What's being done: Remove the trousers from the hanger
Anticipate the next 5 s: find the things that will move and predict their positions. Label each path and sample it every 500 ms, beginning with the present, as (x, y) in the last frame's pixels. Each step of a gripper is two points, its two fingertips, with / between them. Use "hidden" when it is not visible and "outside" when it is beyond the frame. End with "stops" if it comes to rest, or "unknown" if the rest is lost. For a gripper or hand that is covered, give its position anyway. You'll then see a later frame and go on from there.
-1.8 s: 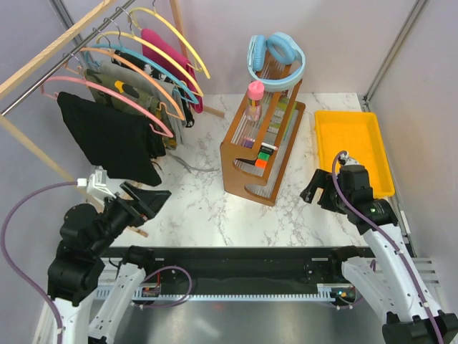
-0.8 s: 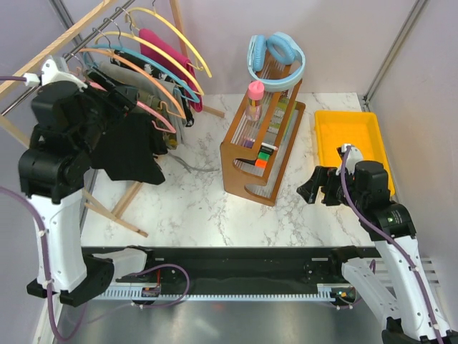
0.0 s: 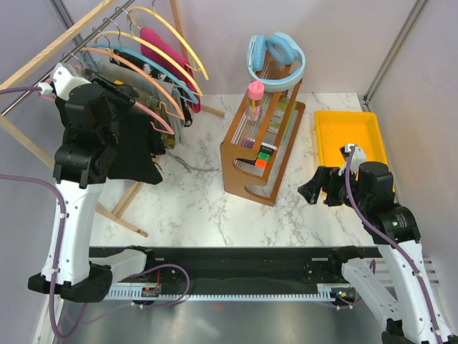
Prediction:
pink hanger: (107, 97) (96, 90) (89, 87) (112, 109) (145, 164) (170, 190) (175, 200) (176, 206) (177, 207) (178, 207) (182, 204)
black trousers: (114, 136) (99, 128) (87, 119) (104, 125) (146, 170) (182, 197) (189, 207) (193, 214) (193, 216) (193, 216) (198, 215)
robot's left gripper: (117, 98)/(125, 88) (118, 87)/(118, 87) (120, 92)/(120, 92) (136, 121)/(136, 121) (160, 173)/(160, 173) (179, 202)/(179, 202) (170, 221)/(170, 221) (165, 237)/(165, 237) stops
robot's right gripper: (299, 189)/(321, 188) (299, 189)/(322, 187) (299, 188)/(322, 187) (299, 188)/(321, 186) (292, 187)/(312, 179) (260, 197)/(273, 180) (221, 203)/(235, 181) (217, 165)/(228, 147) (212, 178)/(216, 160) (195, 187)/(197, 179) (203, 182)/(203, 182)

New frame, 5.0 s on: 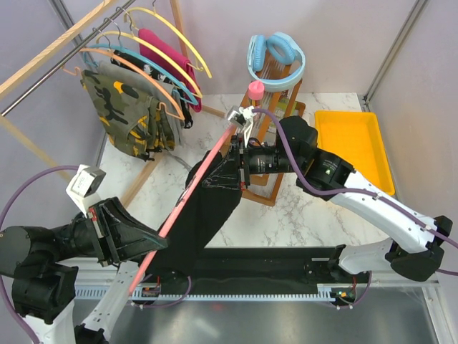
pink hanger: (182, 204) (181, 202) (179, 201) (178, 199) (179, 190) (176, 188) (168, 193) (147, 205) (137, 205) stops
black trousers: (198, 215) (200, 218) (195, 218) (193, 214) (199, 204) (215, 190) (237, 177) (306, 179) (318, 163) (338, 161) (360, 127)
robot's left gripper: (168, 237)/(168, 237) (165, 227)/(165, 227) (168, 222)/(168, 222) (169, 221)/(169, 221) (164, 209)/(164, 209) (165, 201)/(165, 201) (155, 190)/(155, 190) (143, 191)/(143, 191) (132, 194)/(132, 194) stops
robot's right gripper: (202, 182)/(202, 182) (209, 187)/(209, 187) (206, 191)/(209, 182) (199, 183)/(199, 183) (210, 166)/(210, 166) (222, 173)/(222, 172) (275, 148)/(275, 147) (333, 114)/(333, 114) (327, 130)/(328, 129) (355, 118)/(356, 118) (384, 91)/(384, 91)

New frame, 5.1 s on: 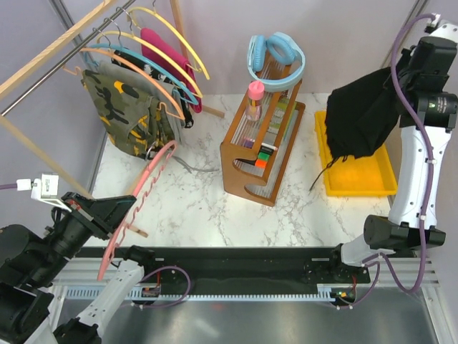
pink hanger: (136, 204) (139, 204) (141, 204) (142, 204) (144, 205) (132, 199) (111, 179) (81, 163) (78, 142) (71, 133) (67, 136)
black trousers: (365, 113) (368, 127) (363, 131) (359, 140) (356, 148) stops
orange hanger: (127, 77) (127, 77) (127, 77) (127, 77) (127, 77) (127, 77) (124, 79) (123, 87) (127, 84) (126, 76) (128, 75)
camouflage trousers: (130, 115) (130, 115) (130, 115) (130, 115) (130, 115) (130, 115) (123, 107) (124, 108) (127, 113) (129, 115) (131, 117)
robot's left gripper: (134, 195)/(134, 195) (140, 193)/(140, 193) (142, 194)/(142, 194) (142, 194)/(142, 194) (145, 193)/(145, 193) (138, 188)/(138, 188) (109, 161)/(109, 161) (68, 142)/(68, 142) (77, 125)/(77, 125) (70, 116)/(70, 116) (68, 121)/(68, 121)
robot's right gripper: (397, 76)/(398, 76) (394, 79)/(394, 80) (381, 93)/(382, 93) (366, 120)/(366, 120) (345, 148)/(352, 152) (341, 133)/(365, 142) (357, 132)/(384, 142) (356, 123)/(384, 136) (337, 115)/(366, 124) (289, 122)/(317, 121) (259, 118)/(288, 112)

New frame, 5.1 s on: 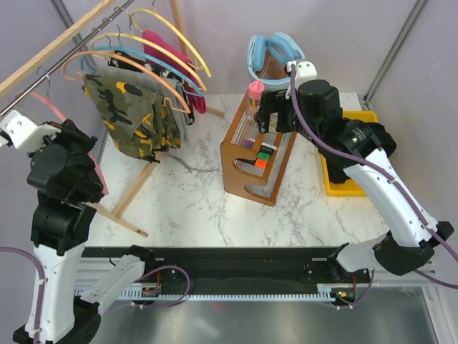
pink hanger: (67, 136) (76, 144) (68, 149) (76, 143) (69, 142) (67, 140) (66, 140) (63, 142) (72, 143) (79, 145) (75, 150)
orange hanger: (128, 75) (125, 77) (127, 77) (127, 77) (127, 77) (126, 78) (125, 78) (125, 75) (124, 78) (119, 89) (129, 103)
robot's left gripper: (67, 122)/(67, 122) (60, 147)/(71, 137) (46, 148)/(63, 133) (75, 117)/(88, 110) (129, 95)/(143, 84) (132, 87)/(143, 77) (137, 85)/(144, 78) (143, 80)/(149, 75) (146, 75)/(146, 75) (135, 89)/(135, 89) (144, 94)/(144, 94)
robot's right gripper: (256, 116)/(284, 110) (189, 106)/(212, 92) (174, 119)/(196, 105) (196, 120)/(221, 107) (219, 129)/(244, 118) (226, 131)/(251, 120) (232, 131)/(258, 121) (236, 134)/(262, 124) (239, 135)/(265, 124) stops

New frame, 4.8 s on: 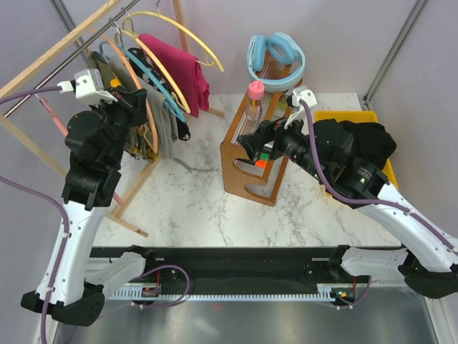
pink hanger: (79, 149) (69, 153) (63, 148) (72, 145) (81, 145) (80, 147) (80, 149) (78, 149) (73, 146) (71, 142) (67, 147)
orange hanger: (129, 87) (130, 138) (135, 178) (140, 183) (141, 184) (141, 183) (141, 183) (141, 183) (141, 183) (142, 180) (148, 182)
camouflage trousers: (125, 111) (138, 153) (153, 189) (157, 194) (158, 195) (161, 195) (159, 195) (161, 195) (160, 194) (157, 190) (167, 195)
robot's left gripper: (142, 90)/(142, 90) (139, 136)/(139, 136) (137, 183)/(137, 183) (142, 187)/(142, 187) (141, 184)/(141, 184) (142, 184)/(142, 184) (142, 184)/(142, 184) (141, 183)/(141, 183) (141, 183)/(141, 183) (143, 181)/(143, 181) (147, 184)/(147, 184)
robot's right gripper: (239, 137)/(264, 126) (226, 152)/(247, 138) (172, 242)/(185, 210) (153, 232)/(172, 202) (151, 224)/(166, 196) (146, 236)/(160, 206) (143, 218)/(159, 198) (145, 212)/(160, 199) (154, 208)/(168, 195) (156, 196)/(156, 196) (167, 193)/(168, 192)

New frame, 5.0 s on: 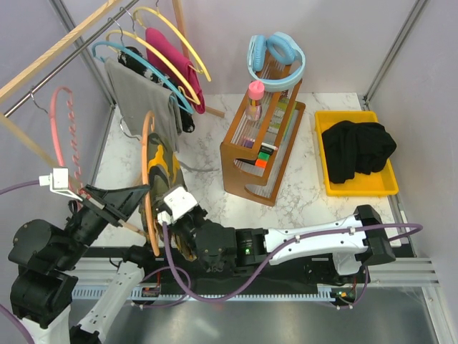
orange hanger: (148, 182) (144, 177) (137, 173) (119, 175) (114, 171) (113, 171) (113, 171) (118, 172) (123, 172) (135, 171) (142, 171)
camouflage trousers: (167, 195) (166, 182) (172, 166) (243, 164) (261, 188) (284, 198) (297, 199) (312, 180) (347, 133) (354, 129) (354, 141)
robot's left gripper: (147, 184)/(147, 184) (142, 185)/(142, 185) (138, 183)/(138, 183) (129, 184)/(129, 184) (125, 183)/(125, 183) (126, 183)/(126, 183) (126, 183)/(126, 183) (130, 184)/(130, 184) (134, 184)/(134, 184) (144, 180)/(144, 180) (151, 179)/(151, 179)
robot's right gripper: (168, 192)/(169, 191) (179, 175)/(180, 175) (203, 145)/(204, 144) (271, 139)/(272, 139) (288, 177)/(289, 177) (300, 183)/(300, 183) (318, 173)/(318, 173) (342, 149)/(343, 150) (375, 101)/(376, 102) (384, 98)/(384, 98) (373, 122)/(373, 122)

